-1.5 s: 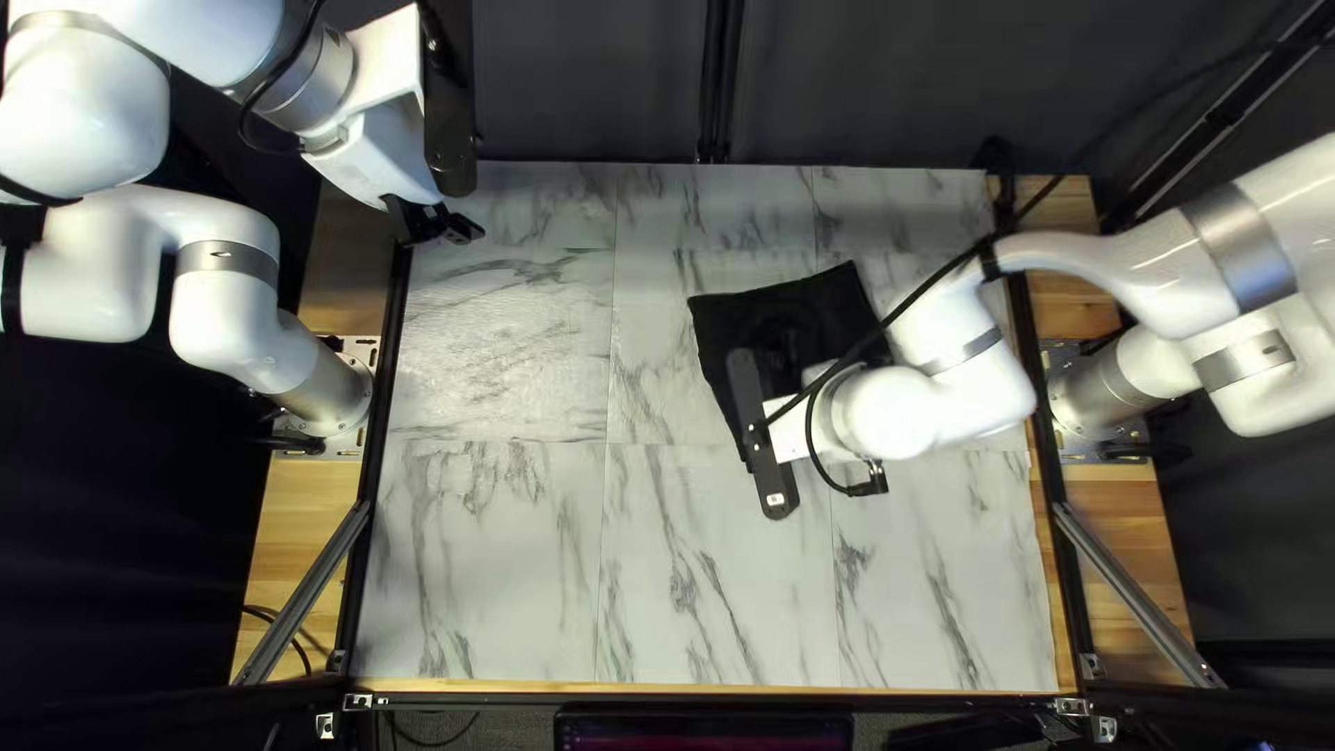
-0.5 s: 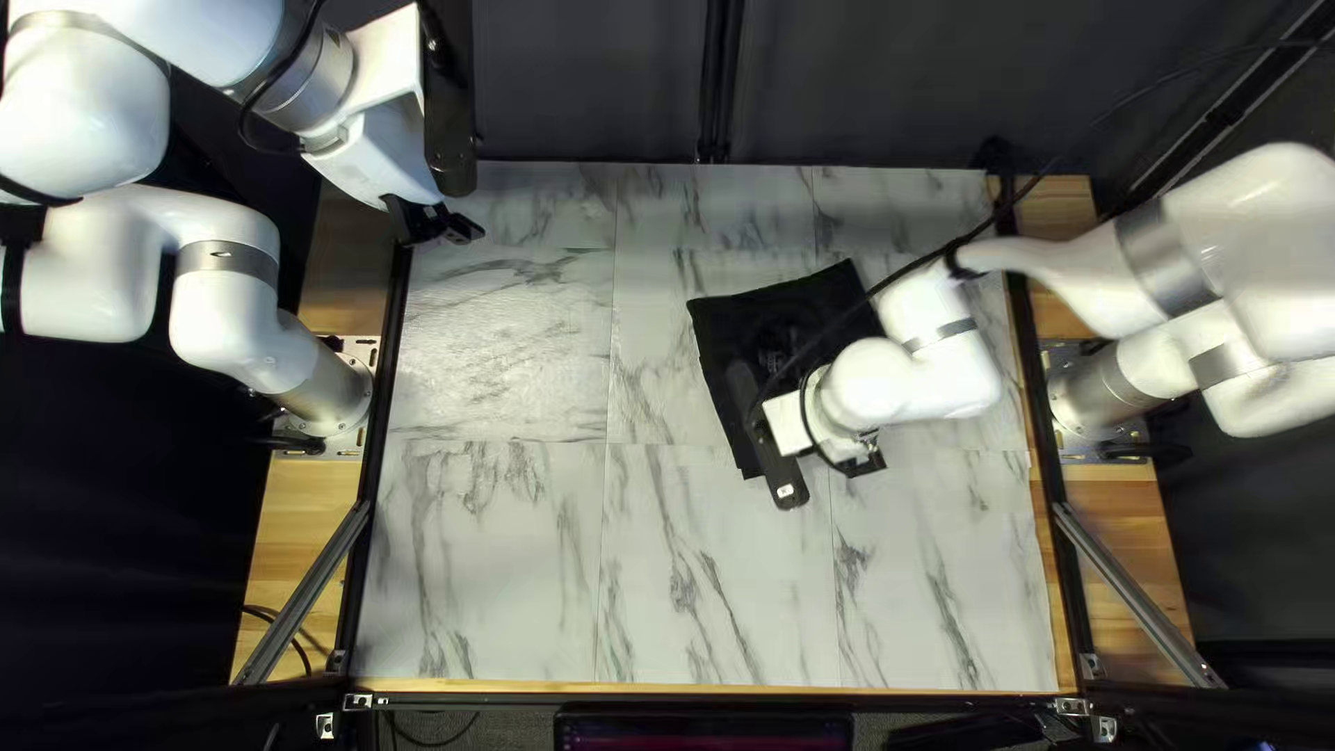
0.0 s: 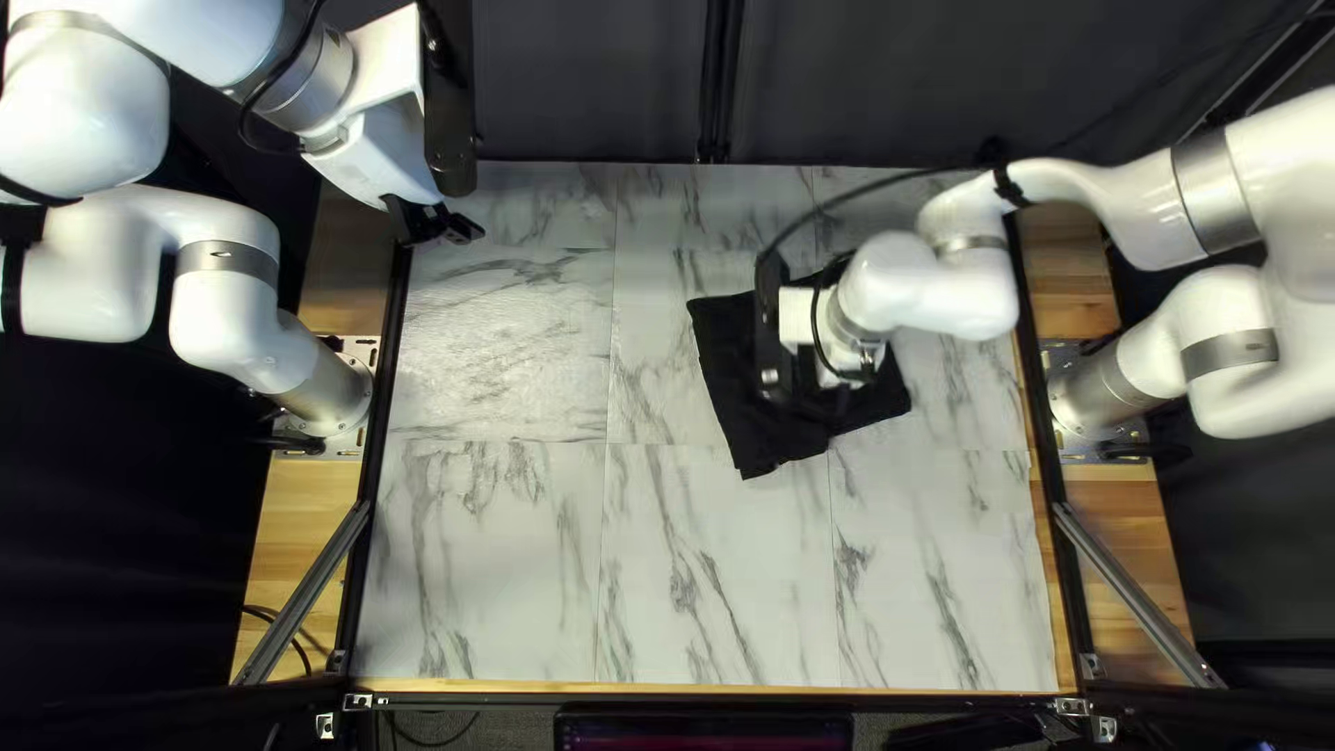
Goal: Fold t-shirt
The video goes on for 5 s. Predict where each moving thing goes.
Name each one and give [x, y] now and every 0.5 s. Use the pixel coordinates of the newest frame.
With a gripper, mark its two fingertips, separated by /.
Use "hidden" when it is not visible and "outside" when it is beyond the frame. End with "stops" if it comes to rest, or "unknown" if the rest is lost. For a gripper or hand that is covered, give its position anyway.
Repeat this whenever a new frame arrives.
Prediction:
black t-shirt: [797, 367] [797, 367] [797, 367] [798, 367] [798, 367] [812, 359] [828, 353] stops
right gripper: [816, 340]/[814, 388] [807, 359]/[809, 388] [799, 377]/[804, 388] [803, 368]/[809, 375] [810, 351]/[816, 357] [827, 319]/[833, 325] [845, 309]/[851, 315] [851, 322]/[860, 331] [852, 314]/[862, 324] [849, 298]/[858, 306] [846, 281]/[854, 288]

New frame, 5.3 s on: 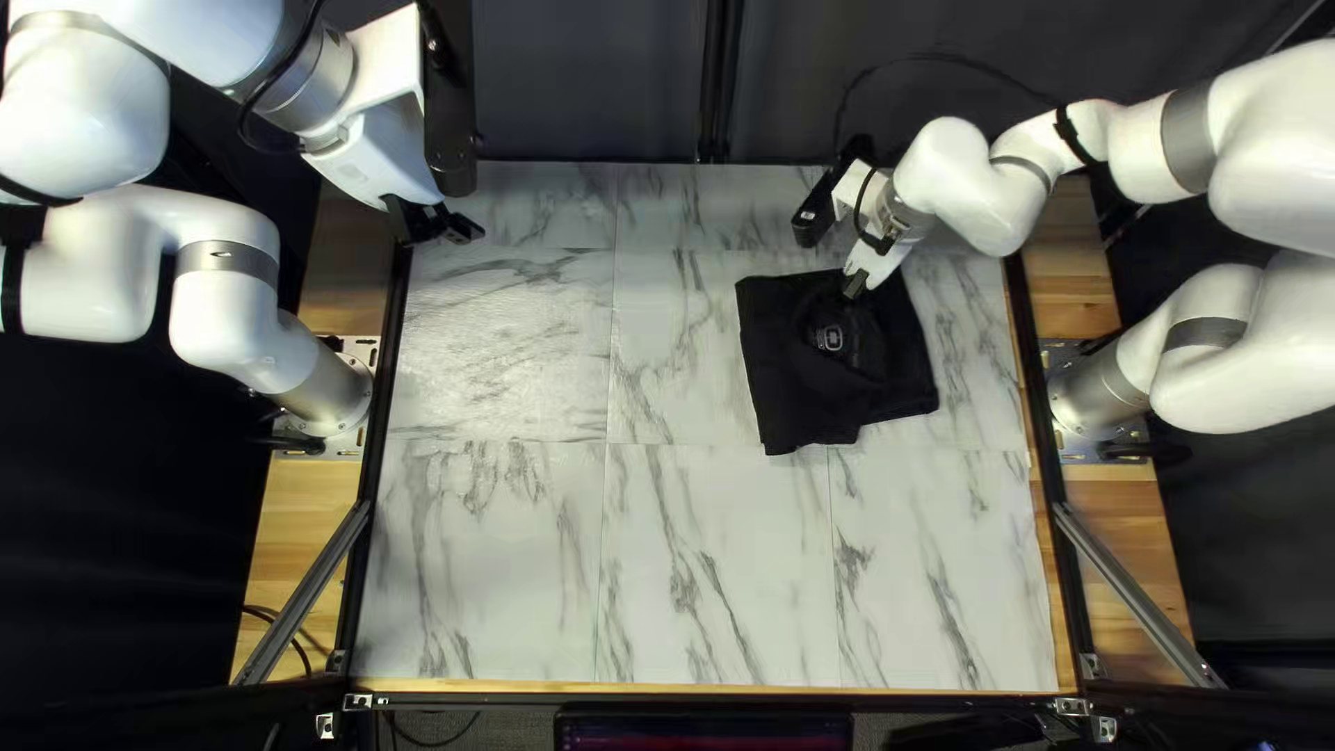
black t-shirt: [834, 357] [834, 357] [837, 338] [841, 327] [853, 320] [861, 322] stops
right gripper: [841, 294]/[849, 300] [825, 294]/[833, 300] [828, 265]/[837, 271] [849, 262]/[857, 269] [861, 255]/[870, 261] [888, 265]/[896, 272] [901, 271]/[910, 288] [908, 274]/[916, 308] [915, 277]/[923, 328] [905, 272]/[924, 322] [888, 272]/[921, 313]

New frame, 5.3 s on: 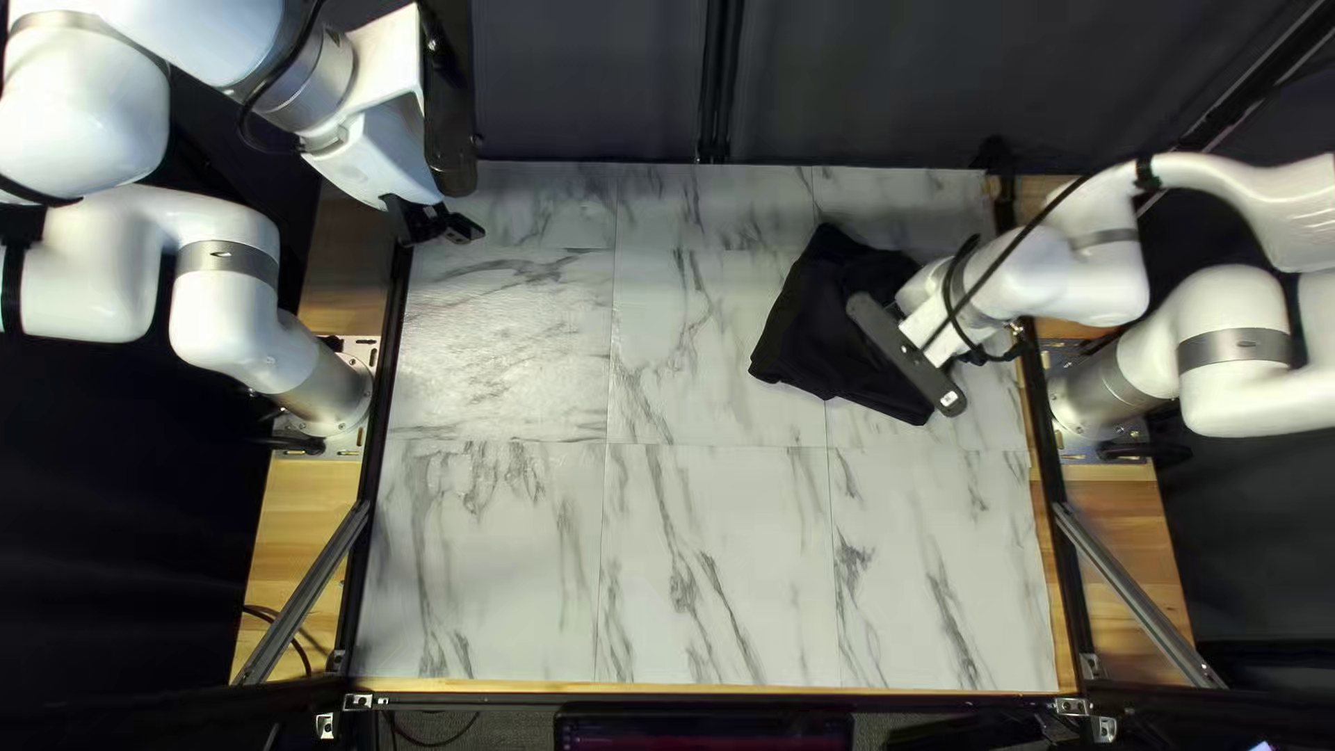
black t-shirt: [864, 323] [865, 326] [867, 328] [869, 332] [876, 342] [882, 348] [901, 366] [907, 379] stops
right gripper: [884, 282]/[916, 319] [884, 286]/[907, 313] [883, 291]/[898, 307] [884, 296]/[893, 305] [892, 304]/[900, 312] [891, 307]/[899, 315] [908, 353]/[916, 361] [905, 376]/[914, 384] [891, 350]/[920, 375] [902, 374]/[938, 407] [905, 379]/[937, 415]

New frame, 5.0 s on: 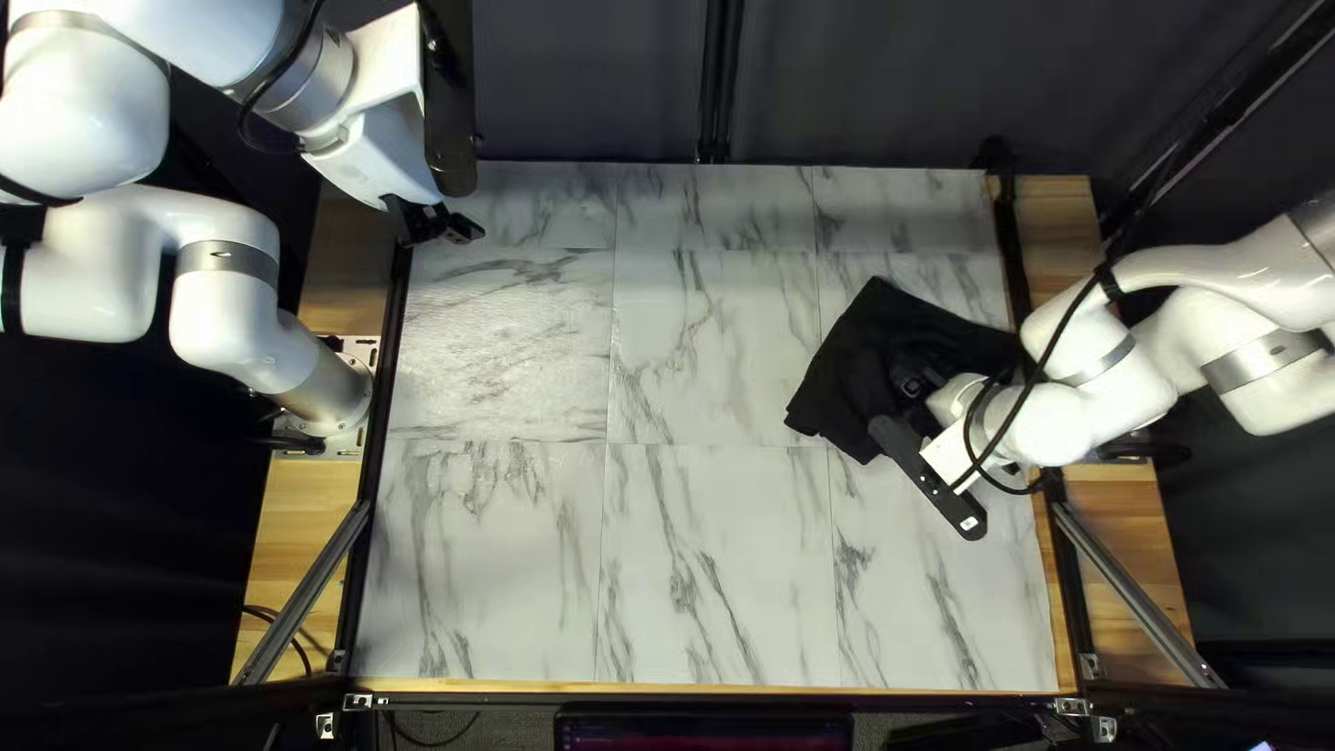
right gripper: [905, 380]/[937, 415] [907, 380]/[924, 398] [906, 380]/[919, 395] [904, 380]/[915, 391] [906, 379]/[914, 387] [916, 375]/[925, 384] [927, 372]/[935, 380] [928, 367]/[937, 375] [914, 365]/[930, 382] [904, 378]/[921, 396] [901, 389]/[915, 405]

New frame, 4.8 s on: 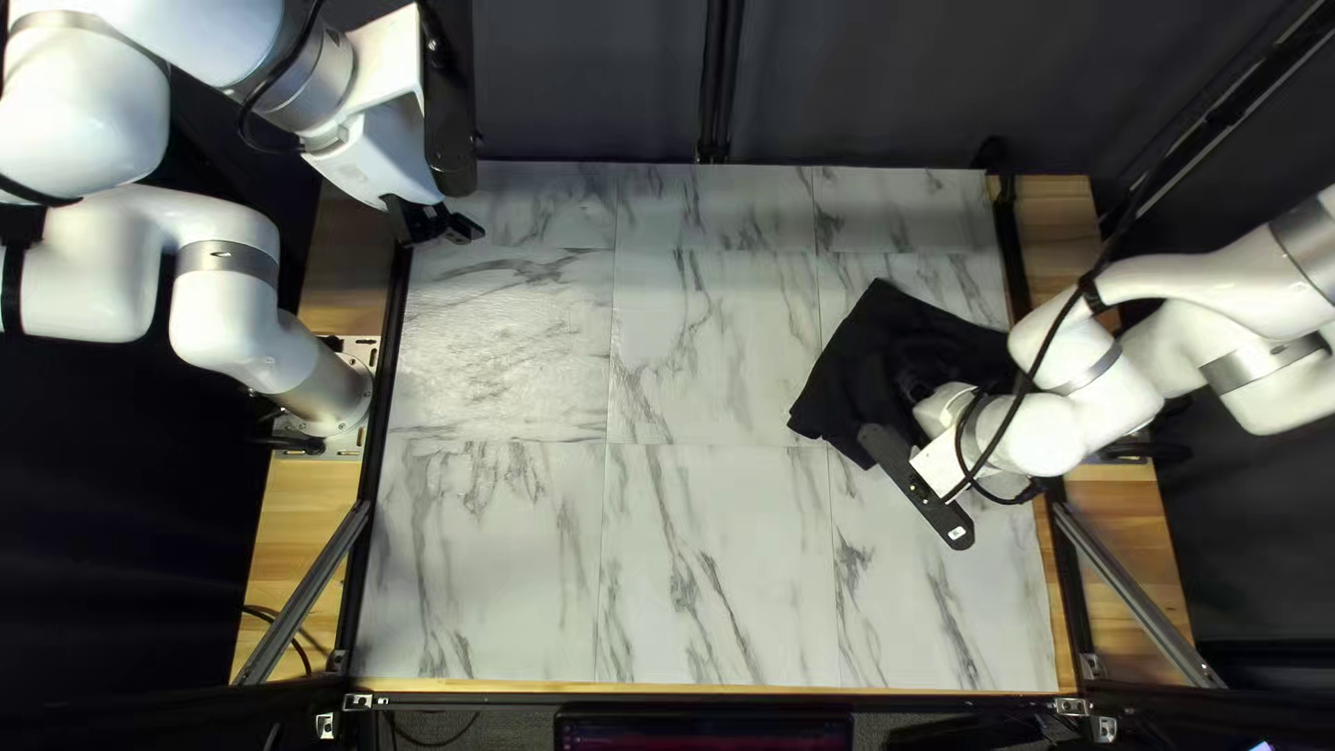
right gripper: [901, 390]/[916, 407] [901, 386]/[914, 401] [903, 361]/[928, 390] [931, 313]/[965, 352] [936, 311]/[972, 351] [887, 381]/[921, 420] [845, 426]/[875, 466] [840, 414]/[869, 455] [829, 391]/[858, 432] [818, 368]/[847, 408] [796, 341]/[827, 380]

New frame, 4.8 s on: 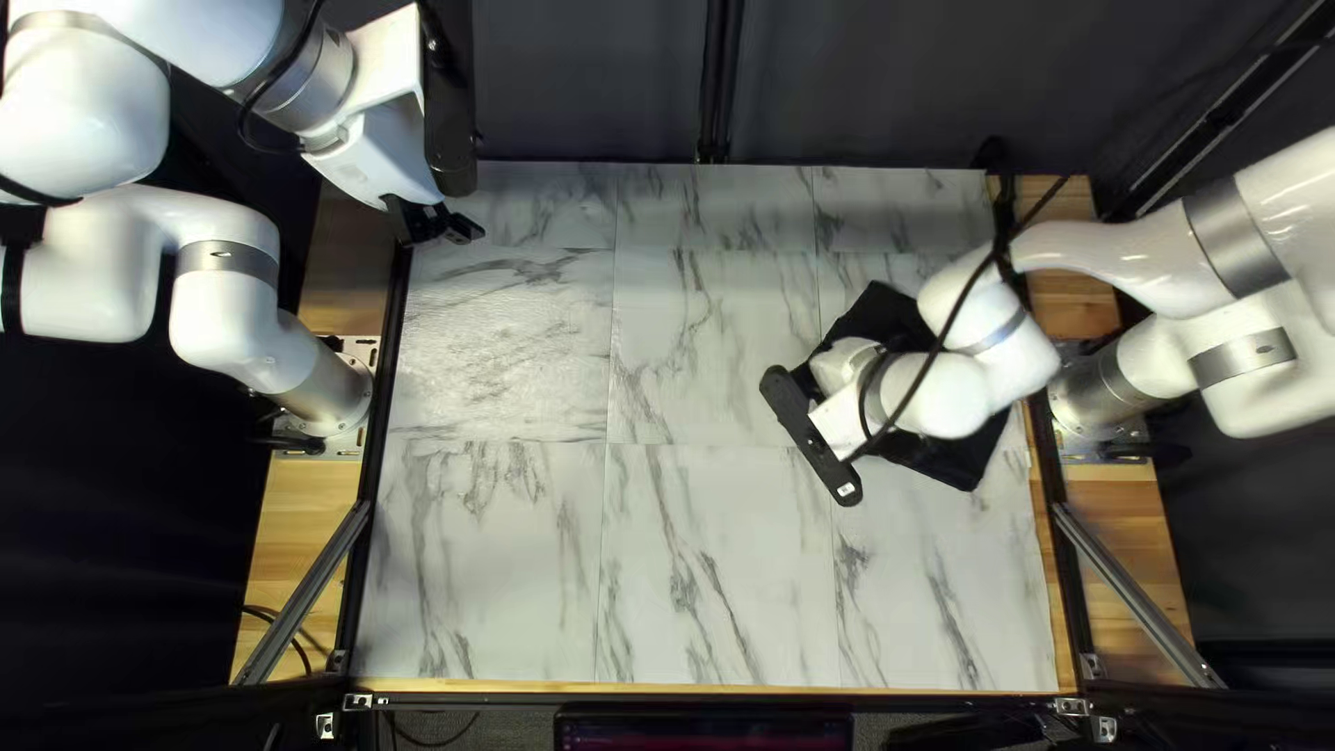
black t-shirt: [912, 386] [906, 386] [863, 378] [795, 358] [752, 341] [732, 334] stops
left gripper: [457, 242]/[482, 232] [457, 242]/[482, 232] [457, 242]/[482, 232] [457, 242]/[482, 232] [457, 242]/[482, 232] [457, 242]/[482, 232] [457, 242]/[482, 232] [457, 242]/[482, 232] [458, 243]/[483, 232] [461, 244]/[486, 234] [530, 290]/[565, 274]
right gripper: [811, 355]/[841, 394] [773, 321]/[807, 358] [735, 300]/[753, 318] [672, 264]/[681, 273] [650, 234]/[667, 250] [648, 222]/[676, 249] [688, 245]/[723, 278] [746, 281]/[780, 317] [772, 297]/[803, 334] [776, 294]/[807, 330] [787, 275]/[819, 312]

